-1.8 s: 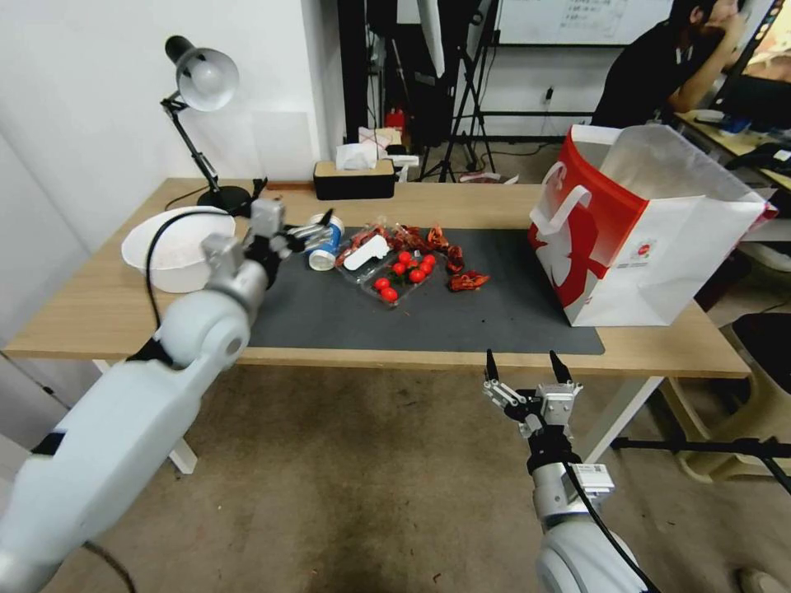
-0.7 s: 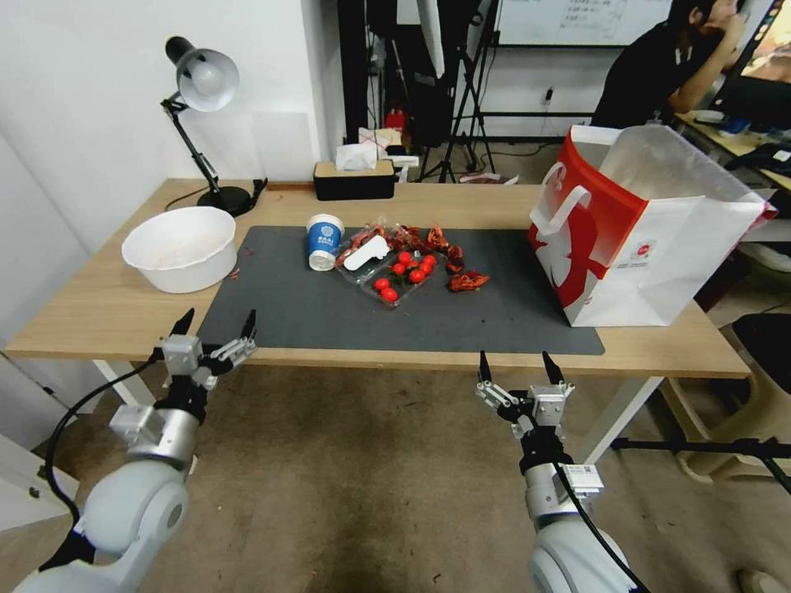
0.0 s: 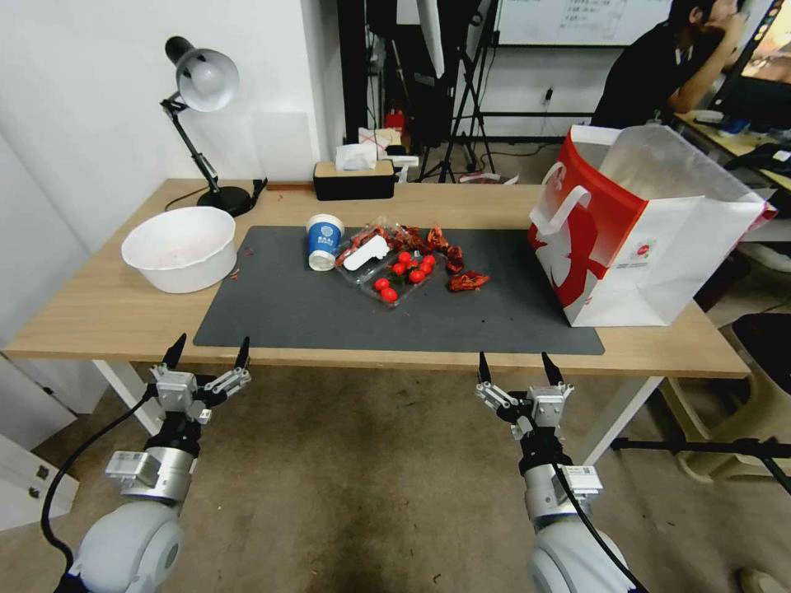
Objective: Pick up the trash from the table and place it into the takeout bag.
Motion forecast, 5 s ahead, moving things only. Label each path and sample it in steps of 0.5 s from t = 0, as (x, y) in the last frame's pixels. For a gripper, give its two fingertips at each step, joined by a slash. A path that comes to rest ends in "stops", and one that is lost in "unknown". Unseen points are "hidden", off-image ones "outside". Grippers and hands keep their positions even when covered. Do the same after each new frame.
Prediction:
blue and white paper cup: (324, 242) (324, 242) (324, 242) (324, 242) (324, 242) (323, 242) (323, 240) (324, 237) (331, 216) (379, 169) (492, 119)
robot's left gripper: (187, 335)/(247, 339) (190, 337)/(250, 341) (212, 328)/(270, 335) (269, 256)/(318, 264) (301, 234)/(343, 236) (307, 229)/(347, 231) (298, 230)/(338, 233) (313, 230)/(336, 232) (323, 217)/(331, 218) (364, 168)/(365, 168) (504, 107)/(504, 107)

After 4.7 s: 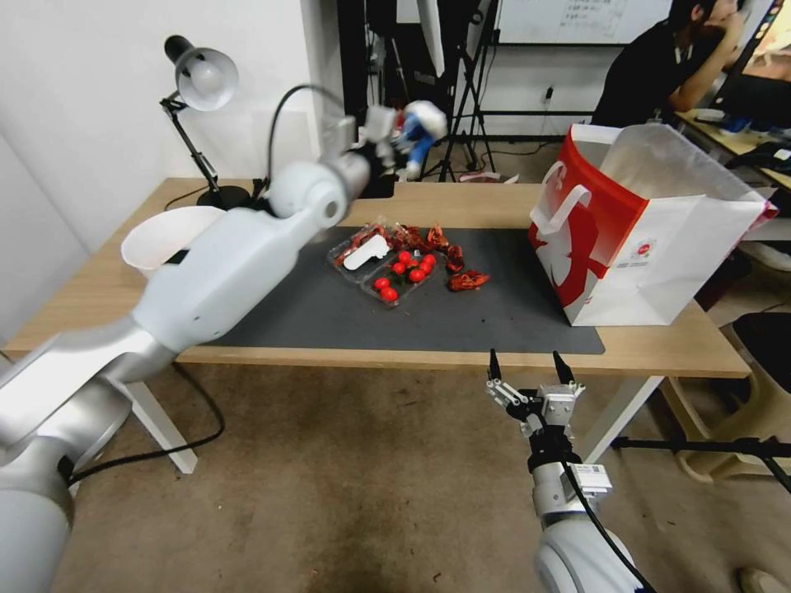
blue and white paper cup: (418, 138) (557, 103) (659, 120) (669, 140) hidden hidden hidden hidden hidden hidden hidden
robot's left gripper: (424, 132)/(424, 132) (568, 102)/(568, 103) (655, 129)/(655, 129) (662, 145)/(666, 147) (641, 131)/(682, 149) (529, 106)/(586, 123) (391, 127)/(439, 141) (290, 163)/(339, 177) (234, 208)/(288, 222) (200, 261)/(258, 271) (199, 318)/(257, 328)

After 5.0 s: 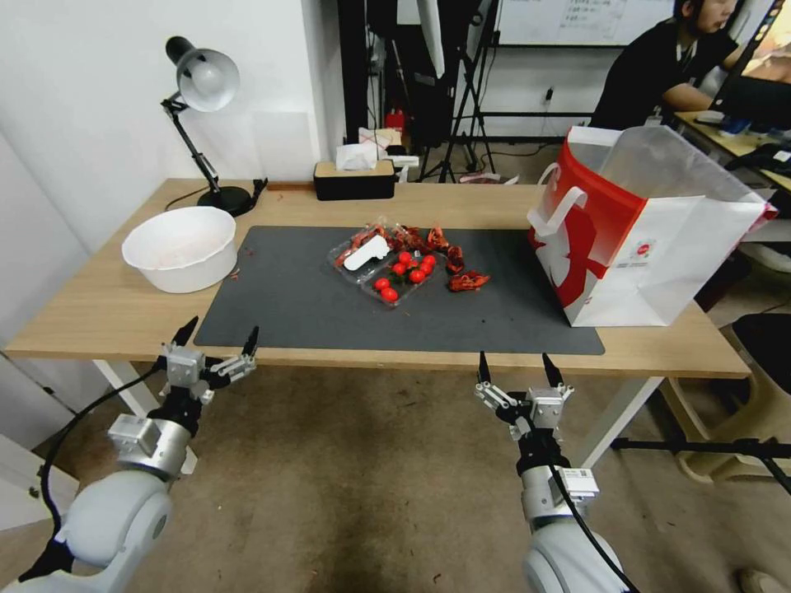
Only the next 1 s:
robot's left gripper: (199, 318)/(257, 328) (196, 334)/(254, 341) (197, 338)/(254, 345)

